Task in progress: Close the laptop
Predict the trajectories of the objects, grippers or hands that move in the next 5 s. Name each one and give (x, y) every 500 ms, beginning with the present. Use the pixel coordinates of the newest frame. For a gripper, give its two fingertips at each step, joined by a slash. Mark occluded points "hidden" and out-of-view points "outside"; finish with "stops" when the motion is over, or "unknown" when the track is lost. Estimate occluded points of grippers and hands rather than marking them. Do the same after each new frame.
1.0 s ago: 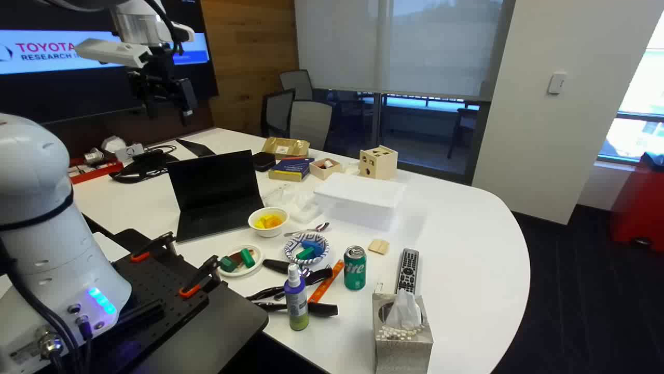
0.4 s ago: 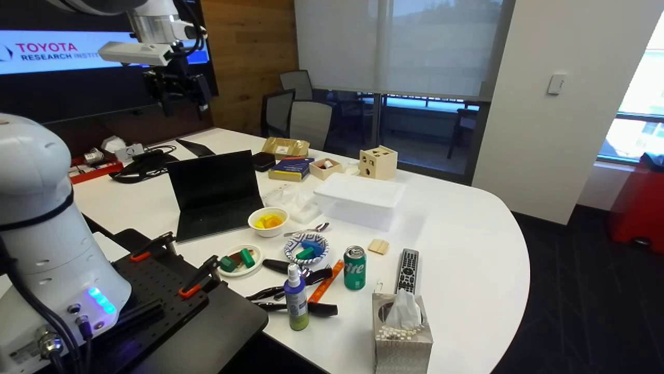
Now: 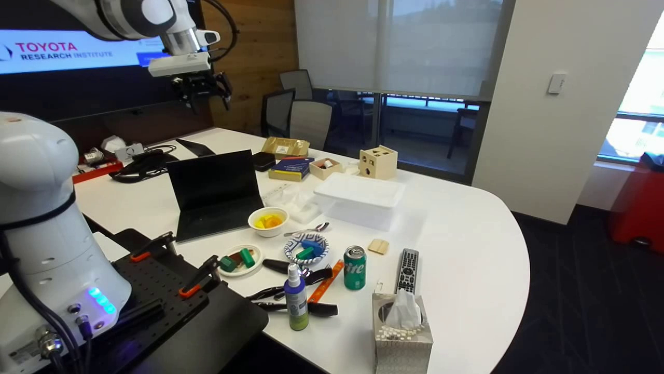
silver and black laptop: (216, 195) (216, 195) (216, 195) (216, 195) (216, 195) (216, 197) (215, 204) (216, 212) stops
gripper: (228, 109)/(199, 113) (227, 113)/(203, 120) (222, 124)/(202, 131) (230, 141)/(213, 147) (236, 151)/(219, 154) (241, 161)/(223, 159) (239, 176)/(221, 168) (238, 196)/(219, 186) (238, 211)/(220, 200) (240, 214)/(222, 203) (258, 203)/(239, 194)

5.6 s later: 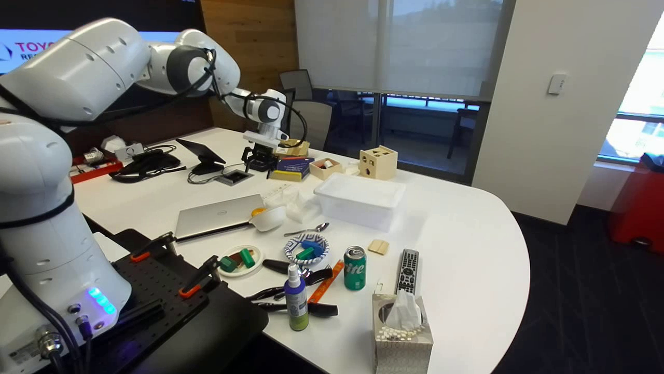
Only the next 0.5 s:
gripper: (267, 178)/(248, 172) (257, 156)/(237, 153)

